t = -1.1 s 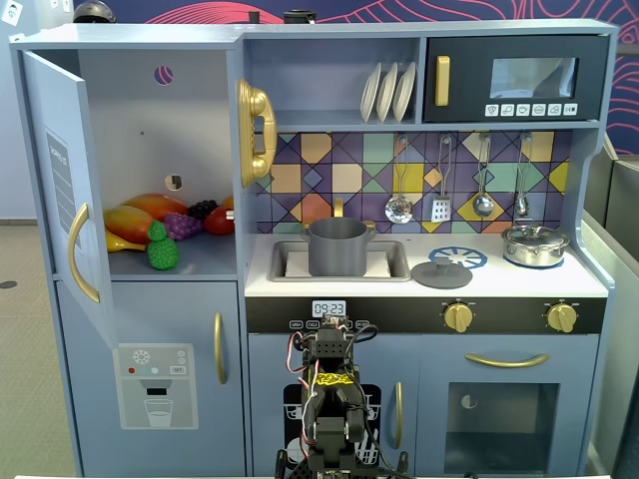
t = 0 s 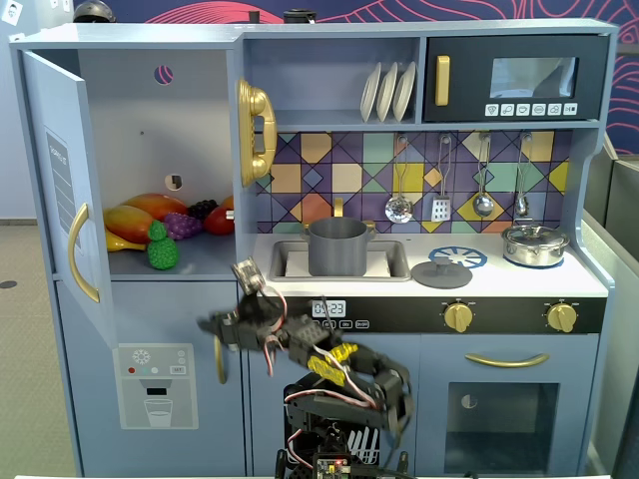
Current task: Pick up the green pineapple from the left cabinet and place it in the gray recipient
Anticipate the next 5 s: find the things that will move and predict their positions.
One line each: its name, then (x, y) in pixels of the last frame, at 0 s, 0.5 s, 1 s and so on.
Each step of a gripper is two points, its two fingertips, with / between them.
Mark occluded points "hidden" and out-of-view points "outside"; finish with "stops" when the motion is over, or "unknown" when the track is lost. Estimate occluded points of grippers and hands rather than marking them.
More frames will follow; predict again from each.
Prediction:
green toy pineapple: (162, 249) (162, 249) (162, 249) (164, 246) (166, 244) (188, 236) (288, 208) (332, 202) hidden hidden hidden
black robot gripper: (198, 324)/(203, 320) (174, 293)/(193, 287) (151, 262)/(183, 253) (150, 259)/(182, 250) (150, 255)/(181, 246) (171, 247)/(200, 238) (277, 218)/(300, 213) (318, 204)/(344, 205) (301, 216)/(341, 208) (310, 252)/(339, 247) (319, 289)/(337, 287)

